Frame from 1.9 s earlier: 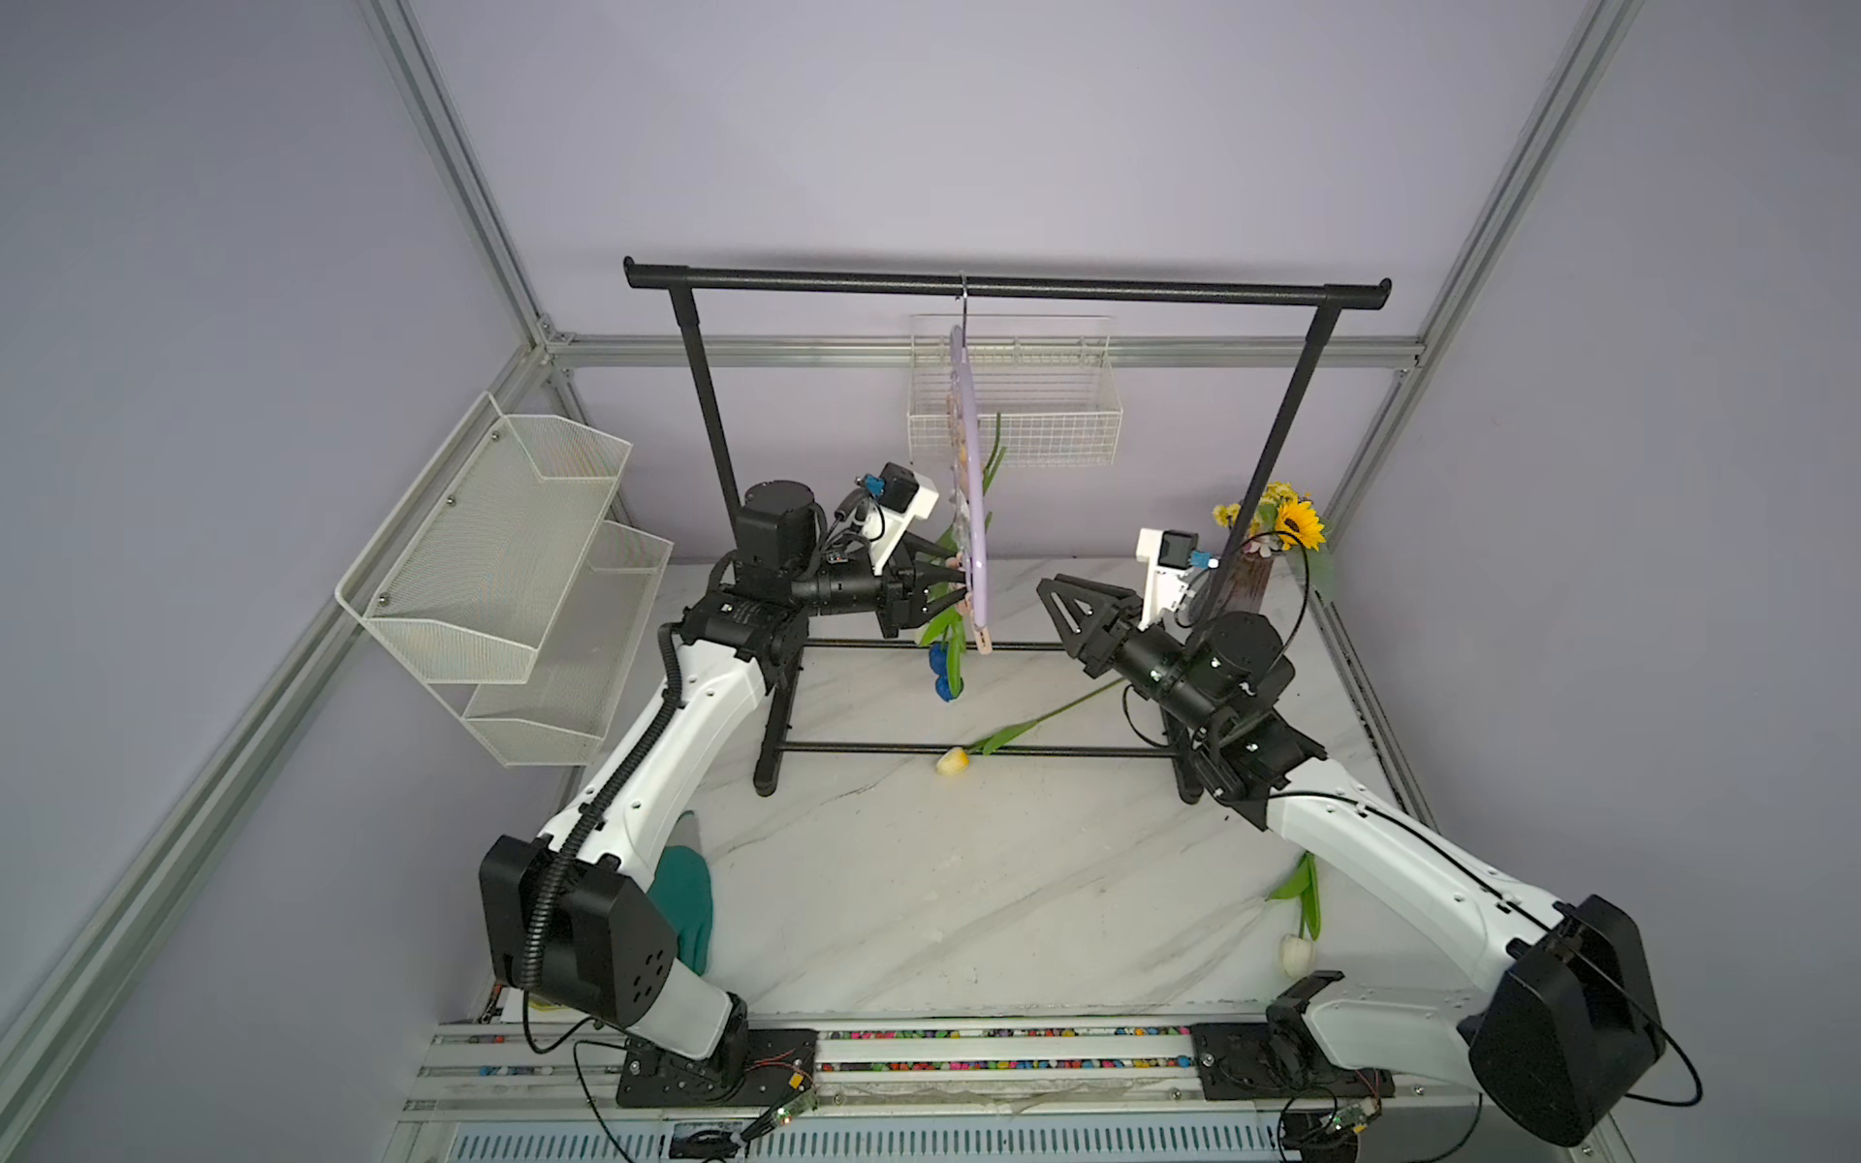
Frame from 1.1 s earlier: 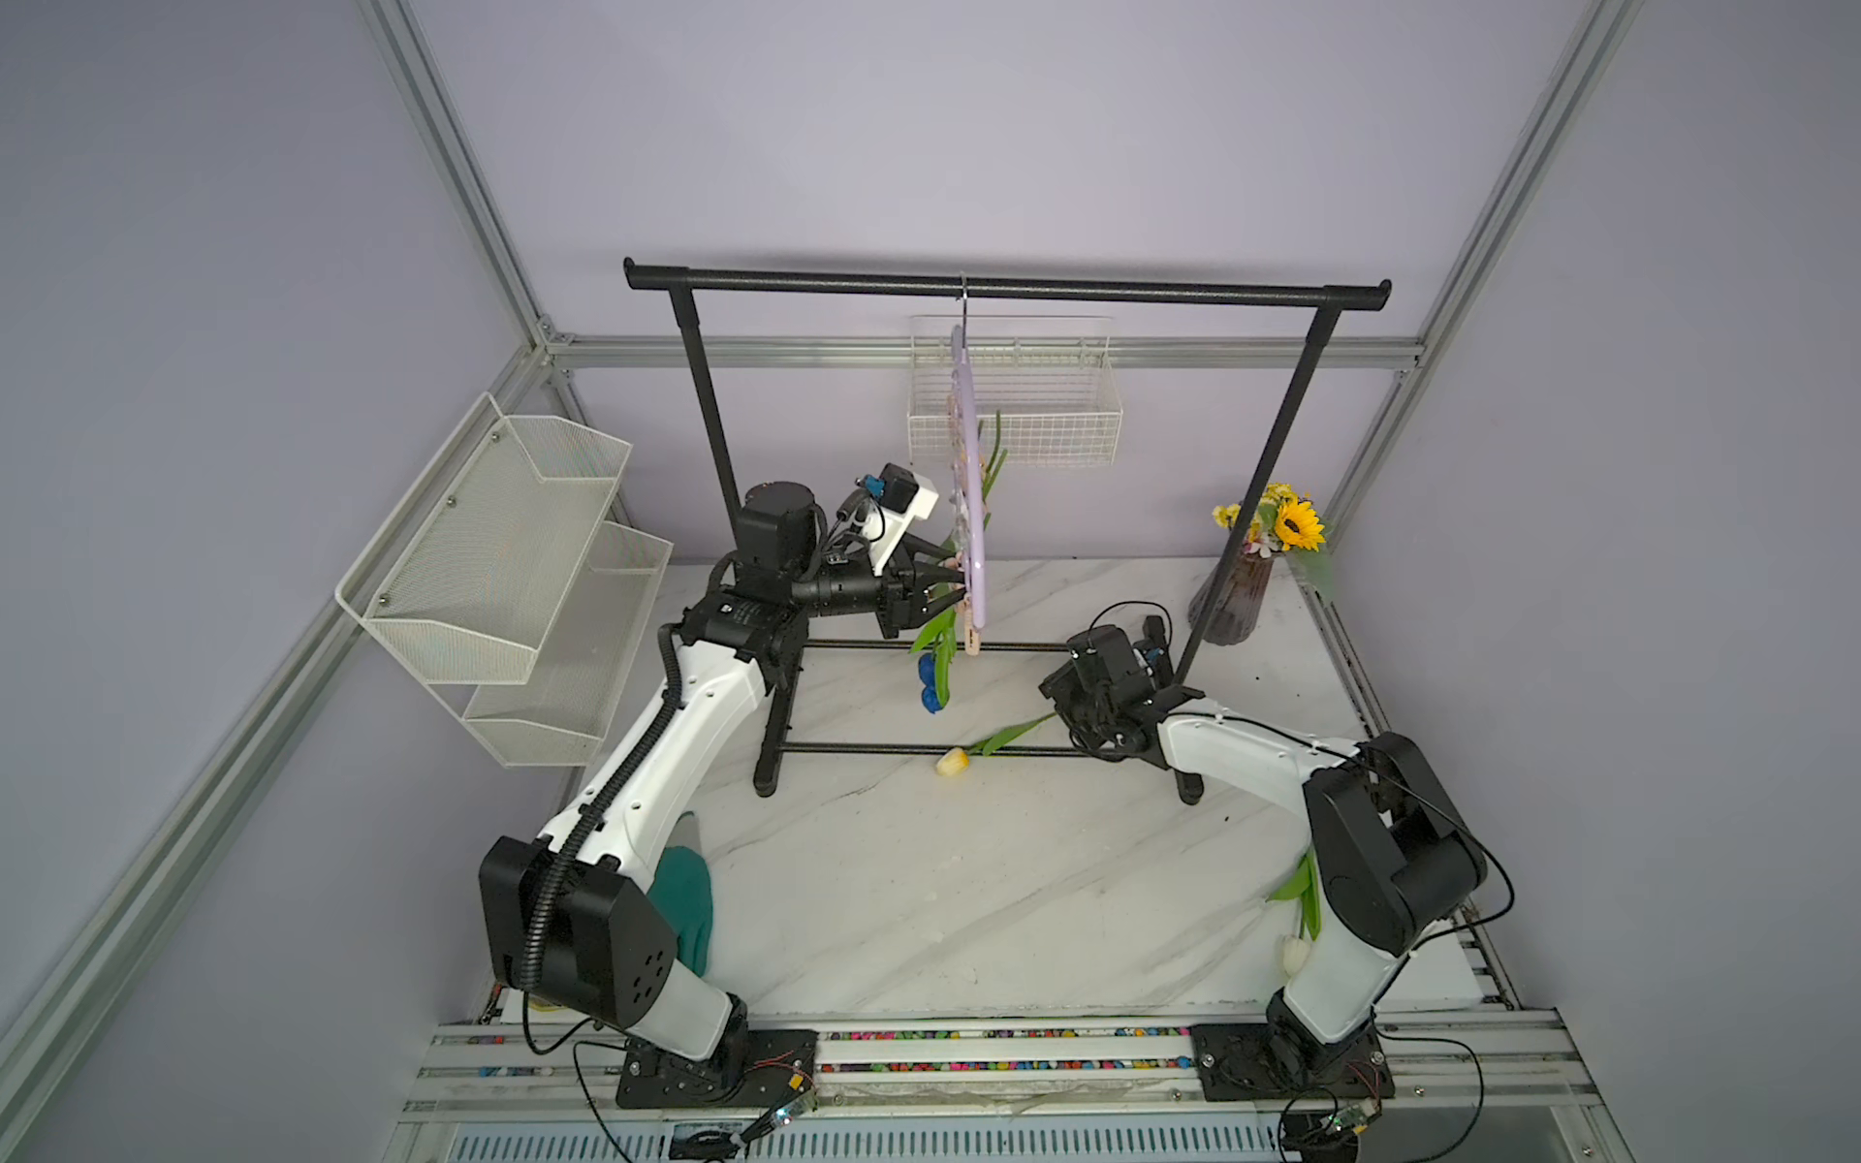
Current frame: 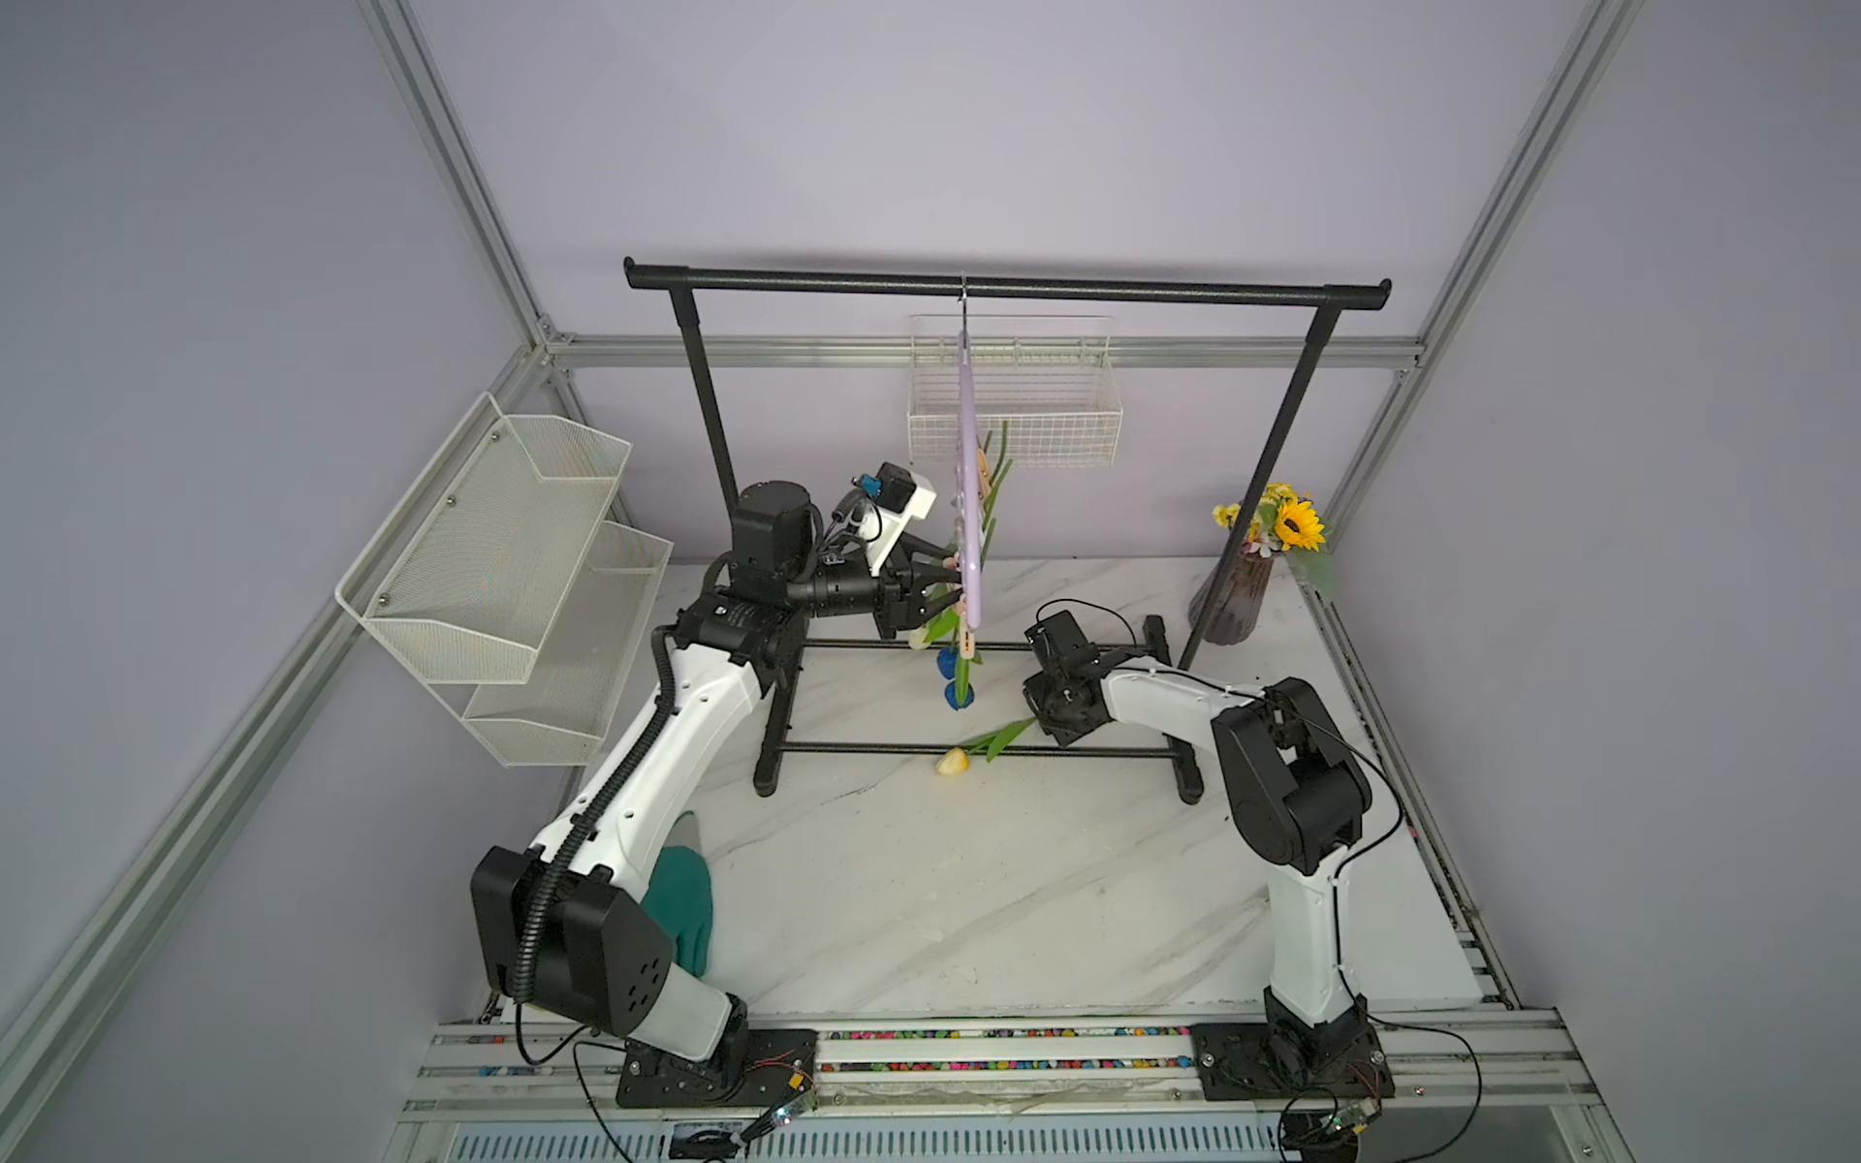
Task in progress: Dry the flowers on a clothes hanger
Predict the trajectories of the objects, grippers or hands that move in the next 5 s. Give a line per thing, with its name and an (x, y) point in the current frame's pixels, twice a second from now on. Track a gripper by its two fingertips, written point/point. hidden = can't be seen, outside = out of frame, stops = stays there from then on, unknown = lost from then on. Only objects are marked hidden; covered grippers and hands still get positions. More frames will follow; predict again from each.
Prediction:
yellow tulip: (1006, 736) (1012, 736) (1018, 666) (1010, 673) (967, 695) (948, 711) stops
robot's right gripper: (1043, 708)/(1048, 716) (1045, 706)/(1047, 708) (1040, 607)/(1042, 609) (1016, 616)/(1018, 614) (976, 641)/(977, 640) (946, 663)/(946, 662) (938, 669)/(938, 668) (945, 666)/(946, 665) stops

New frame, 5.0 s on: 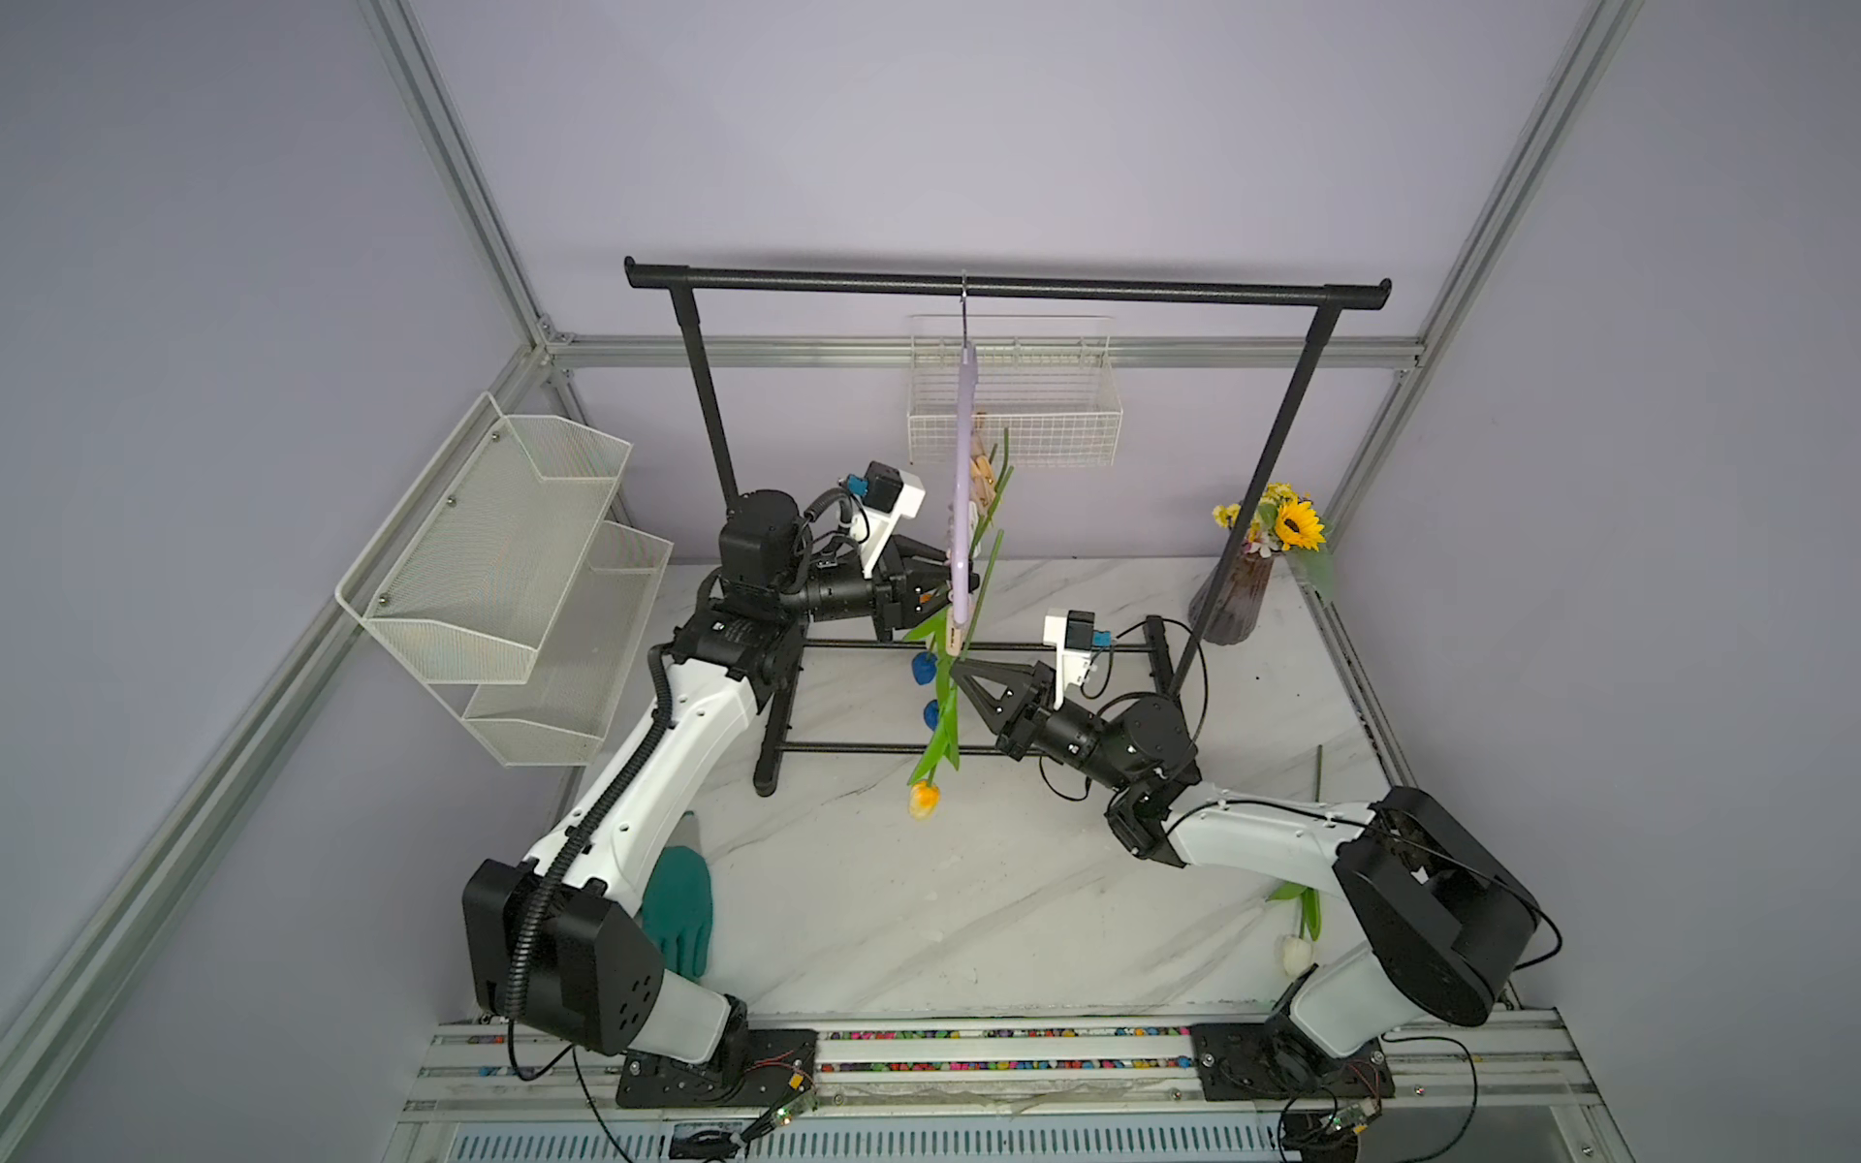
yellow tulip: (945, 718) (942, 720) (940, 720) (941, 715) (939, 721) (936, 727) (936, 730) (936, 727) (960, 683) (954, 653) (957, 677)
robot's left gripper: (971, 566)/(976, 578) (971, 567)/(976, 578) (971, 566)/(976, 578) (971, 566)/(976, 578) (971, 567)/(976, 578) (971, 567)/(976, 578) (968, 560)/(978, 583) (951, 544)/(981, 597) (911, 570)/(953, 619) (869, 614)/(925, 643) (814, 678)/(883, 686)
robot's right gripper: (953, 669)/(954, 667) (951, 668)/(952, 666) (943, 671)/(944, 669) (951, 661)/(952, 659) (944, 670)/(945, 668) (938, 675)/(938, 673) (937, 676)/(938, 674) (939, 673)/(941, 671) (965, 682)/(978, 668) (1007, 700)/(1026, 687) (1088, 724)/(1115, 721)

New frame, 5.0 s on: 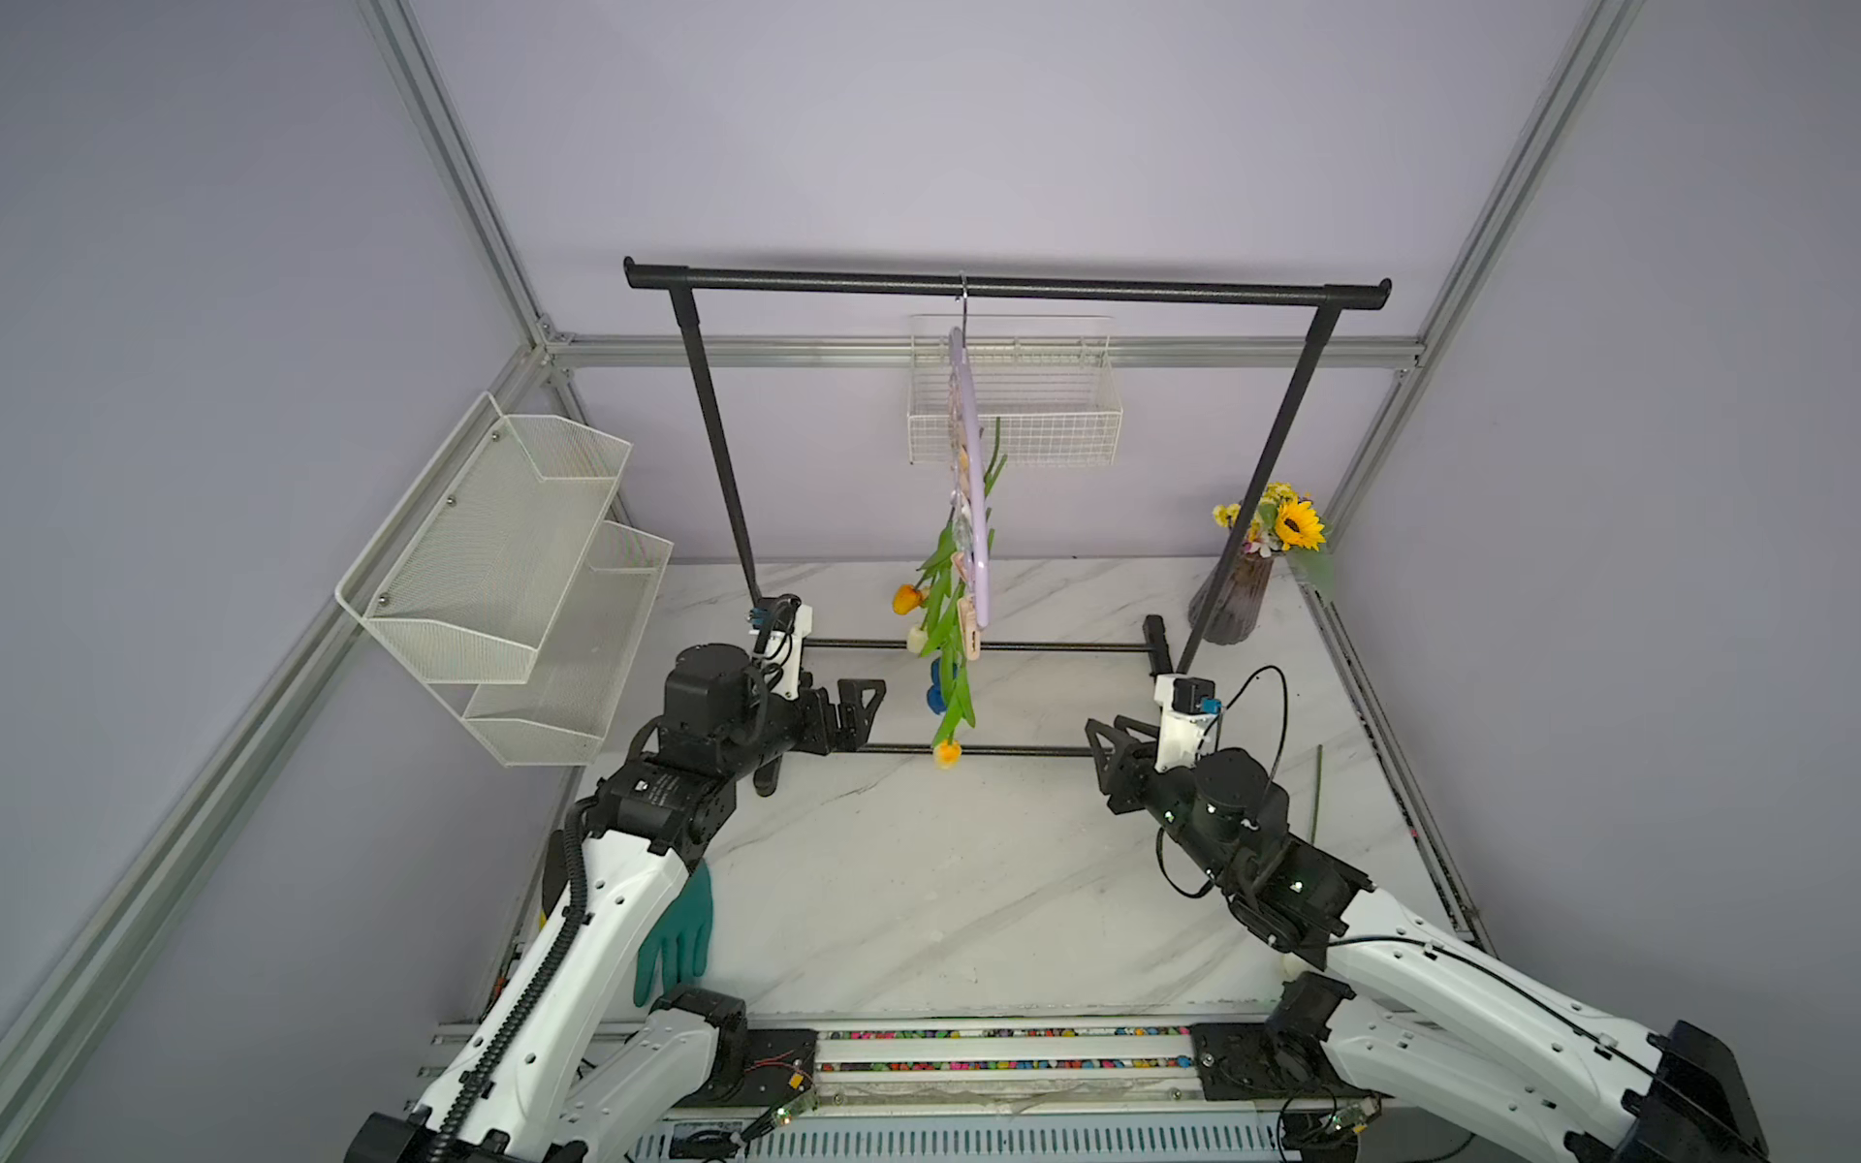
white tulip: (1303, 884) (1303, 884) (1303, 884) (1303, 884) (1302, 883) (1289, 872) (1259, 831) (1255, 815) (1235, 791) (1159, 759) (1108, 770)
robot's left gripper: (814, 678)/(883, 686) (777, 704)/(851, 696) stops
robot's right gripper: (1088, 724)/(1115, 721) (1167, 735)/(1207, 753) (1280, 760)/(1312, 803) (1328, 804)/(1346, 845) (1312, 820)/(1327, 853) (1314, 832)/(1320, 847) (1317, 832)/(1318, 835) (1310, 814)/(1311, 817) (1293, 758)/(1294, 760) (1180, 723)/(1181, 725) (1138, 731)/(1139, 732)

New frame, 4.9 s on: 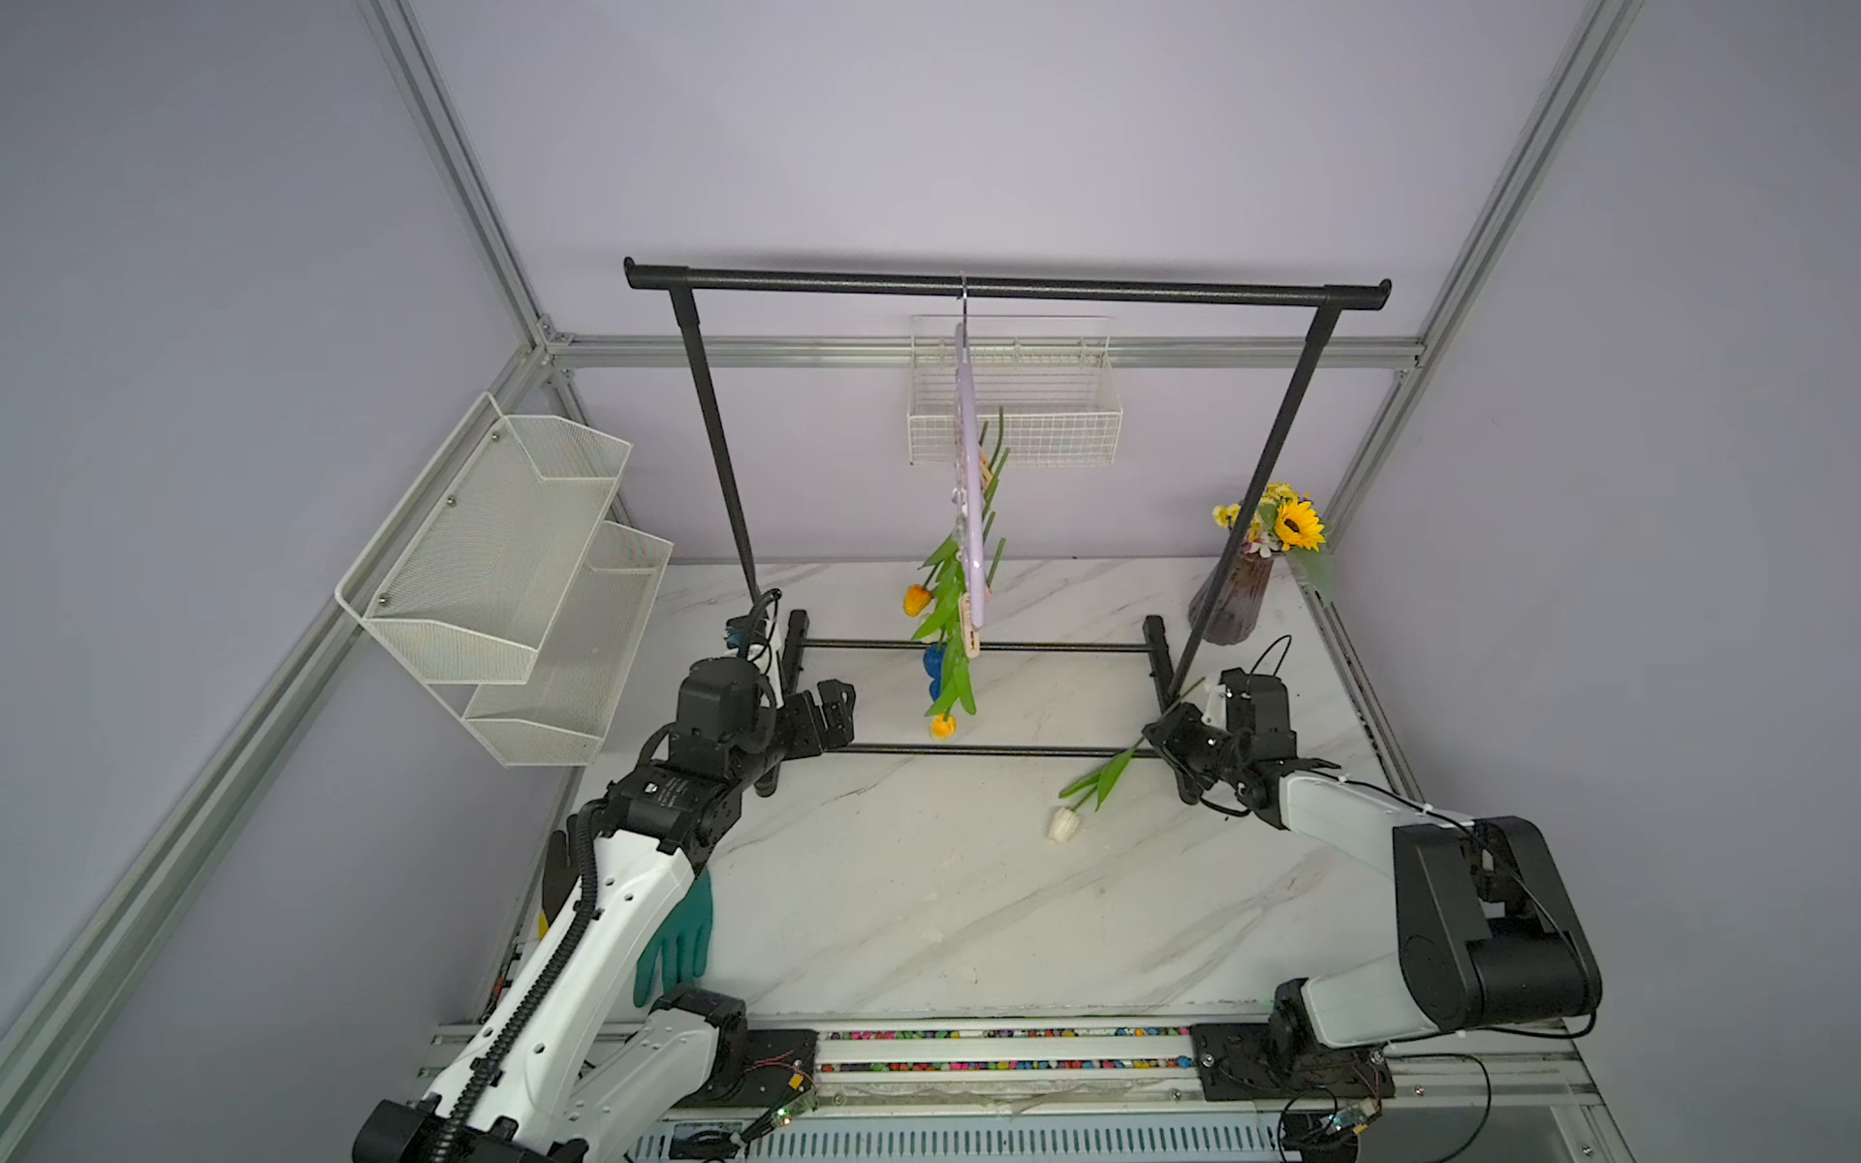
white tulip: (1108, 770) (1106, 770) (1105, 770) (1110, 774) (1133, 754) (1146, 712) (1071, 720) (1027, 741) stops
robot's left gripper: (779, 704)/(852, 692) (806, 702)/(875, 694) (811, 703)/(878, 695) (811, 711)/(878, 703) (808, 707)/(876, 700) (815, 620)/(882, 626) (892, 584)/(932, 638) (933, 594)/(951, 647) (960, 596)/(971, 646) (964, 604)/(970, 627) (970, 607)/(973, 617)
robot's right gripper: (1146, 730)/(1148, 731) (1135, 722)/(1146, 734) (1151, 718)/(1169, 741) (1144, 724)/(1151, 735) (1169, 699)/(1171, 701) (1176, 627)/(1178, 628) (1068, 629)/(1069, 627) (1013, 661)/(1013, 659) stops

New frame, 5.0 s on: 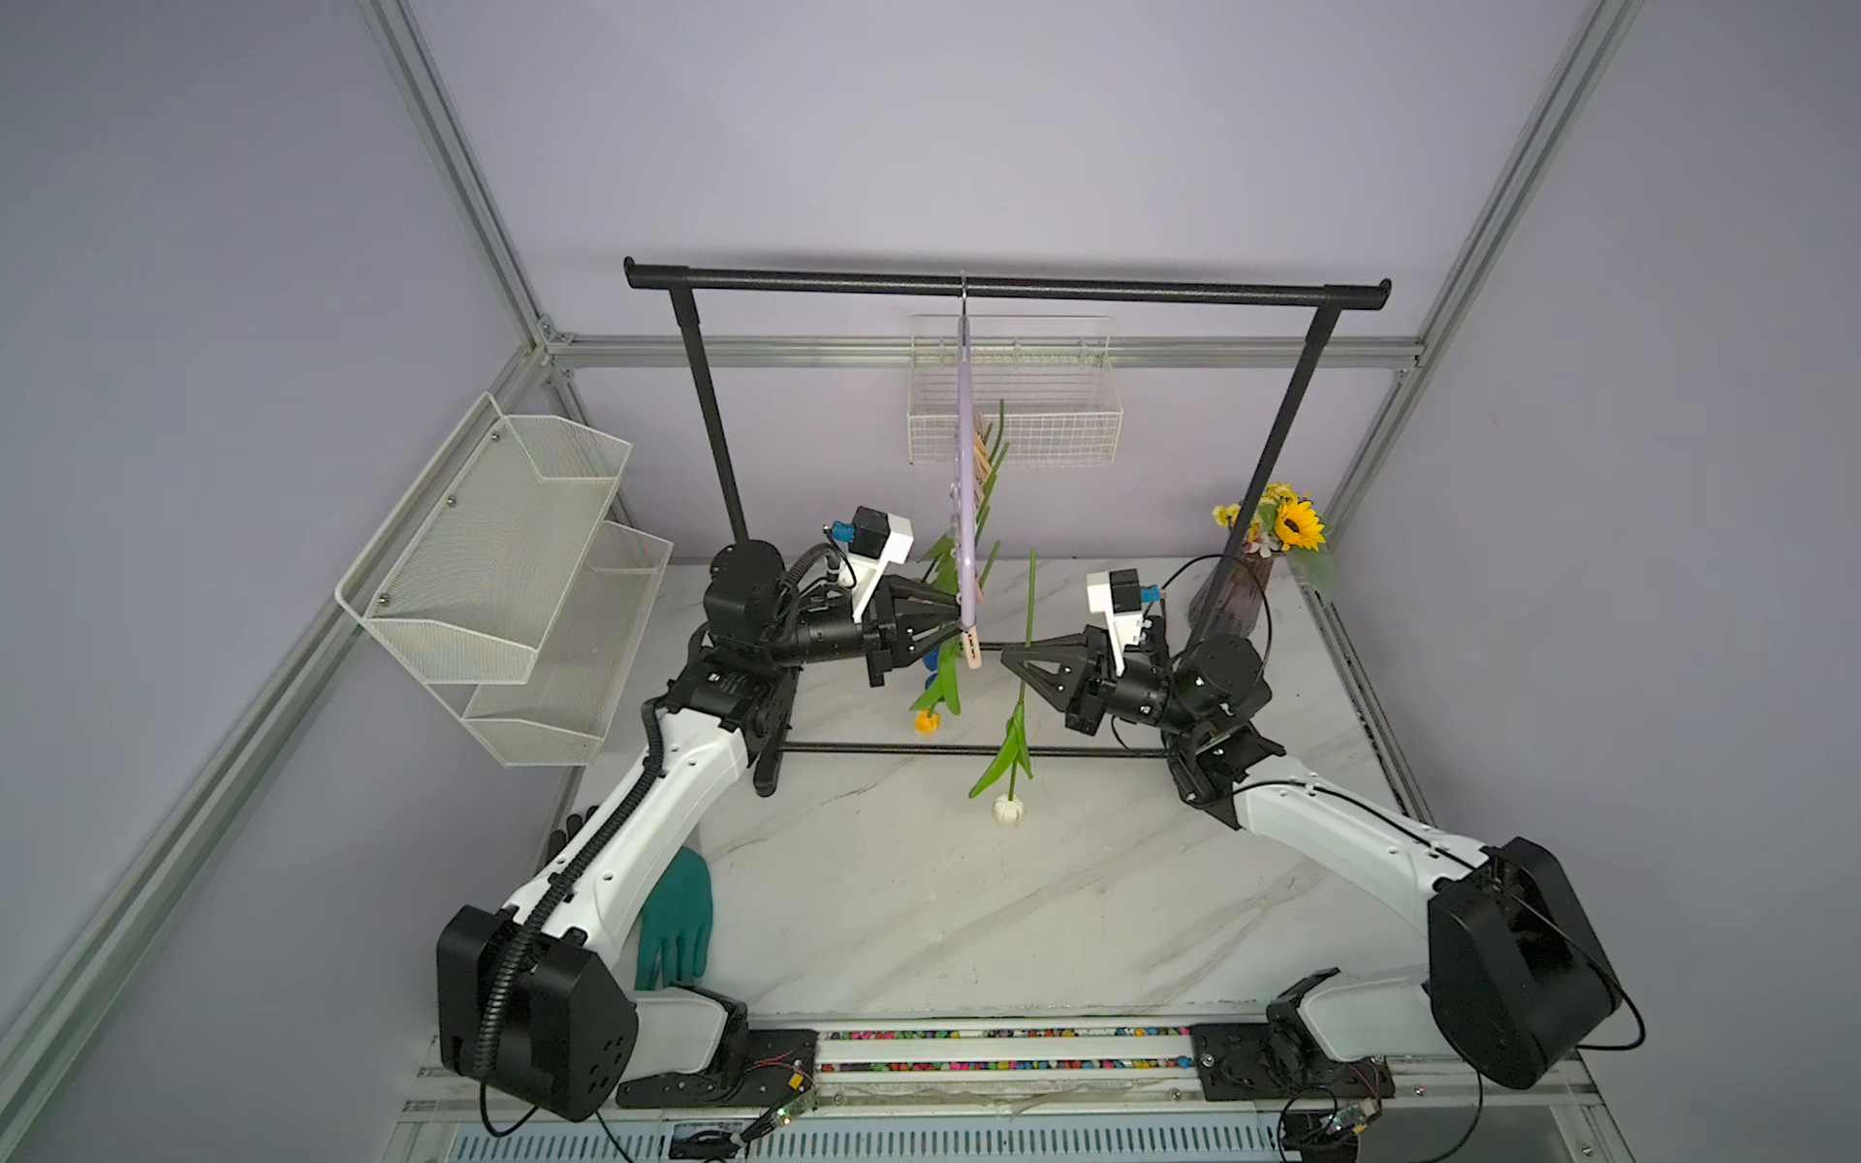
white tulip: (1015, 736) (1006, 741) (979, 758) (960, 770) (953, 774) (949, 775) stops
robot's right gripper: (1003, 657)/(1004, 654) (1005, 656)/(1006, 654) (982, 677)/(982, 675) (967, 682)/(967, 680) (958, 688)/(958, 686) stops

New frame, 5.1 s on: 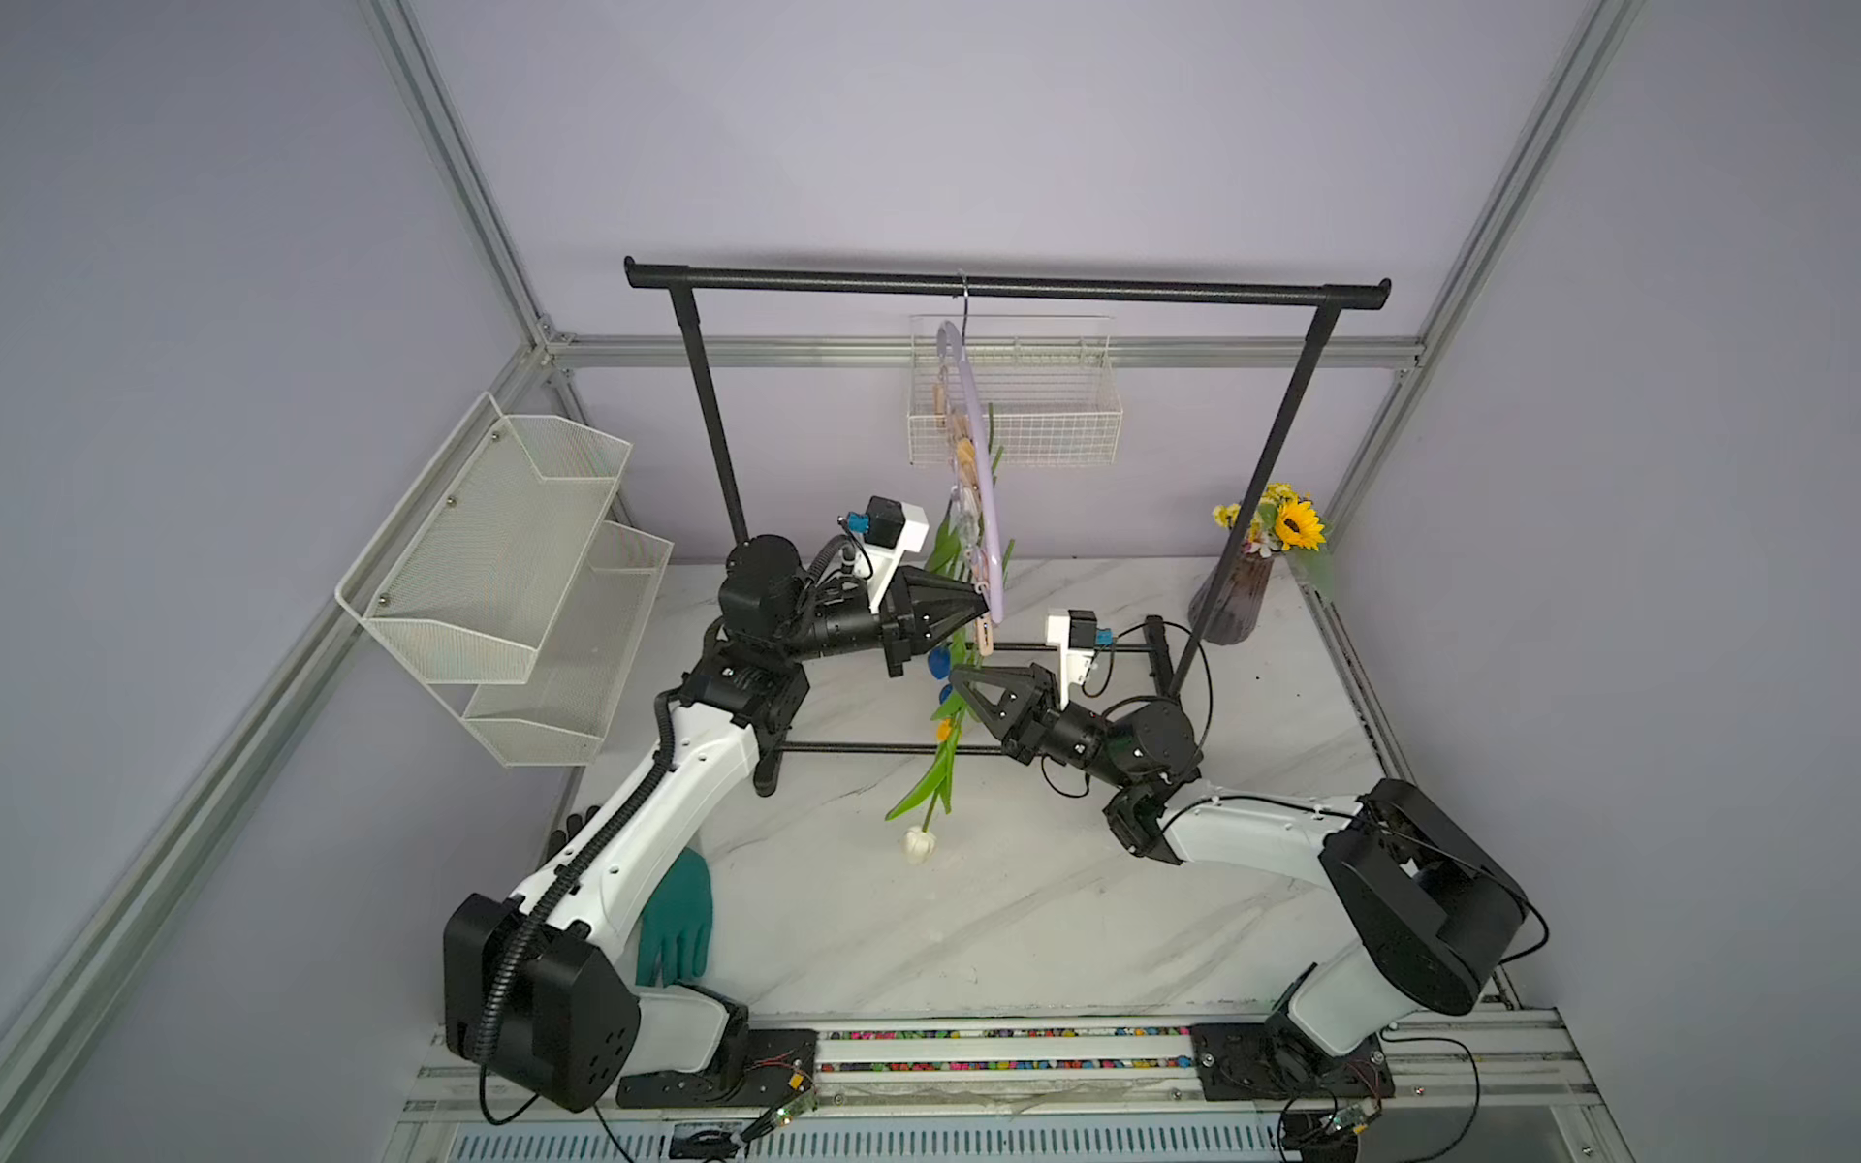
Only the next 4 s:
white tulip: (942, 762) (939, 759) (939, 759) (962, 742) (960, 701) (961, 691) (971, 699) stops
robot's left gripper: (984, 594)/(987, 601) (988, 592)/(990, 599) (983, 577)/(996, 609) (957, 561)/(990, 626) (879, 621)/(939, 662) (770, 686)/(848, 684) (697, 723)/(777, 705) (658, 750)/(734, 727) (693, 733)/(766, 721)
robot's right gripper: (951, 676)/(952, 674) (954, 667)/(954, 666) (953, 668)/(954, 666) (961, 675)/(963, 667) (987, 710)/(1003, 683) (1050, 691)/(1108, 677) (1147, 691)/(1221, 712) (1200, 686)/(1271, 711) (1182, 708)/(1251, 719)

